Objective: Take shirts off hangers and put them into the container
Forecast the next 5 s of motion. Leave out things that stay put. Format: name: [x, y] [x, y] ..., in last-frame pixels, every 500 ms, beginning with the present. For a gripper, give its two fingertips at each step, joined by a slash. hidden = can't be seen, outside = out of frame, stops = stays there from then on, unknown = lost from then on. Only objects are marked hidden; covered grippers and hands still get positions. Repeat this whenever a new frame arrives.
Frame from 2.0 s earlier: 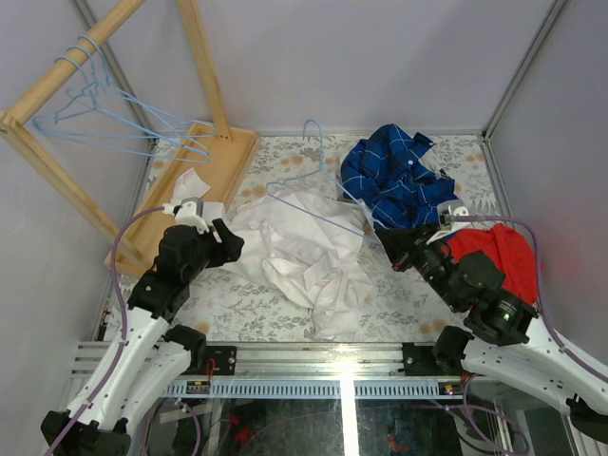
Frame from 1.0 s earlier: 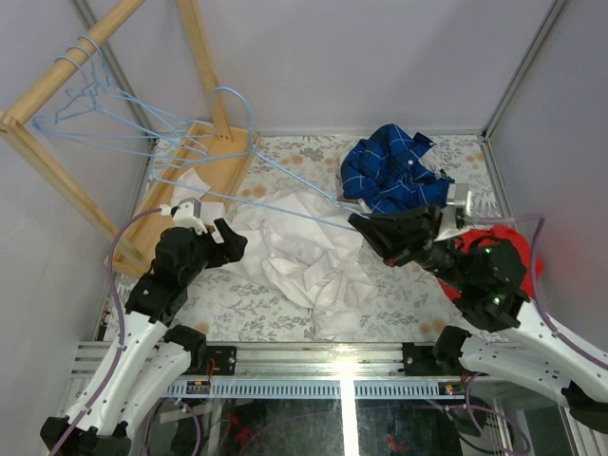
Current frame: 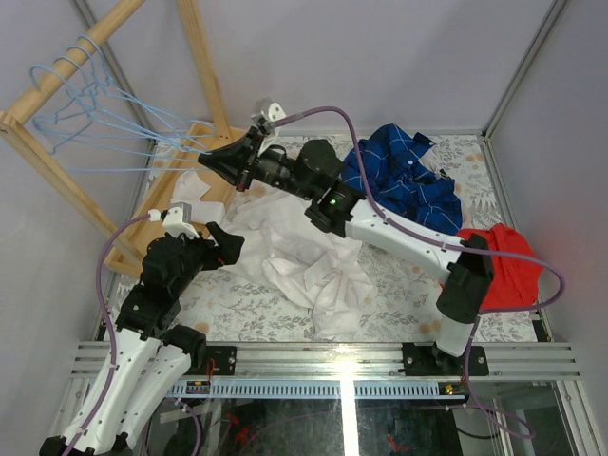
white shirt: [293, 254] [293, 254] [293, 254] [293, 254] [294, 255] [301, 263] [306, 259] [308, 261] [309, 262] [313, 264] [318, 257]
robot's right gripper: [199, 157]/[199, 157] [186, 187]/[191, 181] [248, 184]/[275, 162] [296, 250]/[322, 238] [283, 271]/[307, 260] [316, 288]/[316, 288] [338, 244]/[338, 244] [309, 259]/[334, 248] [305, 271]/[332, 254] [318, 271]/[333, 261] [333, 256]/[333, 256]

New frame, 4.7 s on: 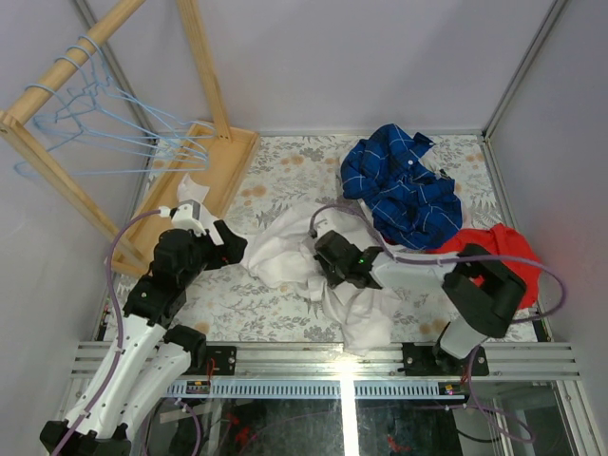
white shirt: [317, 265] [319, 249] [323, 261] [328, 274] [330, 279] [328, 277] [332, 269] [360, 229] [385, 193] [388, 203] [386, 213]
robot's right gripper: [329, 273]/[329, 273] [353, 236]/[353, 236] [376, 223]/[376, 223] [335, 281]/[341, 278] [314, 280]/[343, 270] [310, 281]/[328, 274] [333, 253]/[334, 253] [380, 180]/[380, 180] [418, 103]/[419, 103] [400, 165]/[401, 165] [385, 167]/[410, 167]

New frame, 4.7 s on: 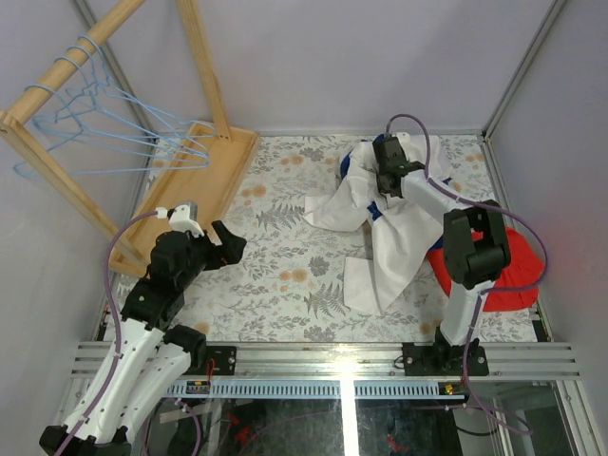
white shirt: [386, 215] [386, 212] [387, 211] [387, 210] [387, 209] [387, 208] [388, 194] [389, 190] stops
robot's right gripper: [392, 186]/[395, 186] [390, 149]/[421, 150] [342, 261]/[367, 254] [352, 297]/[379, 290] [347, 289]/[357, 286] [355, 283]/[355, 283] [400, 170]/[400, 170] [386, 172]/[405, 172] [345, 153]/[371, 147] [309, 223]/[330, 213] [310, 224]/[321, 218]

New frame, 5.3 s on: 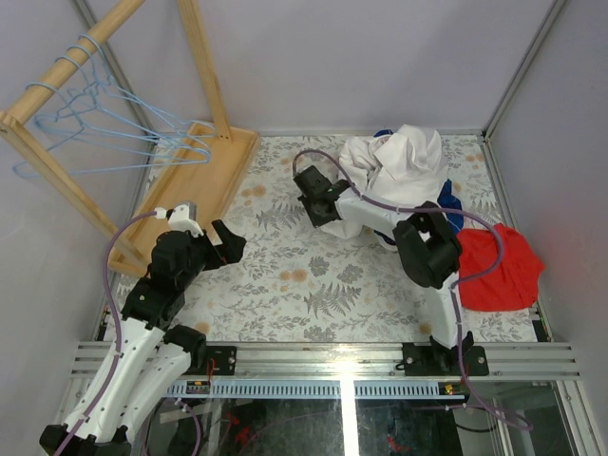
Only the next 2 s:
robot's left gripper: [214, 244]/[243, 238] [214, 244]/[243, 238] [214, 244]/[243, 238] [210, 224]/[239, 218] [172, 218]/[207, 211]
robot's right gripper: [320, 220]/[320, 220] [401, 128]/[401, 128] [402, 149]/[435, 152] [436, 176]/[476, 180] [459, 198]/[503, 205]

